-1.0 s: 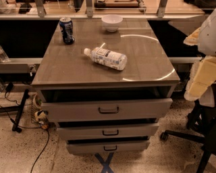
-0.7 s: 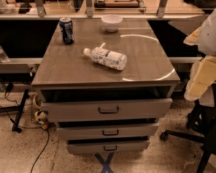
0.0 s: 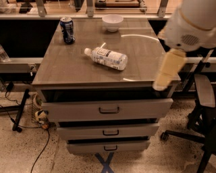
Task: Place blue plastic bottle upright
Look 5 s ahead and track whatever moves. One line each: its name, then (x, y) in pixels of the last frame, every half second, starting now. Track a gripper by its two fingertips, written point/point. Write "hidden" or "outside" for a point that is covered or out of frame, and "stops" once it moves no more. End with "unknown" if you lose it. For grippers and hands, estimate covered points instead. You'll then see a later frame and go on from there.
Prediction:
clear plastic bottle with white cap: (107, 59) (107, 59) (107, 59) (107, 59) (107, 59) (104, 55) (96, 45) (88, 35) (83, 26) (82, 24) (81, 24)
robot gripper with yellow fingers: (158, 88)/(159, 36) (119, 74)/(123, 34) (95, 66)/(103, 35) (89, 68)/(100, 41) (91, 67)/(100, 47) (92, 61)/(97, 49) (83, 50)/(89, 37) (76, 39)/(82, 25) (71, 27)/(78, 13) (68, 25)/(76, 11) (67, 23)/(76, 9)

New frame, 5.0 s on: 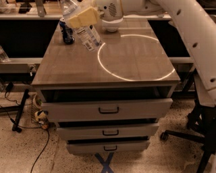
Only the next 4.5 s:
clear plastic bottle with white cap: (81, 24) (83, 22) (84, 21) (85, 22) (83, 28) (84, 38) (85, 42) stops
robot gripper with yellow fingers: (67, 23)/(76, 9) (70, 22)/(78, 8) (72, 20)/(81, 6) (74, 21)/(83, 8) (73, 29)/(83, 17) (74, 38)/(83, 27) (75, 42)/(85, 31) (77, 47)/(91, 32) (80, 55)/(102, 29) (96, 55)/(119, 28)

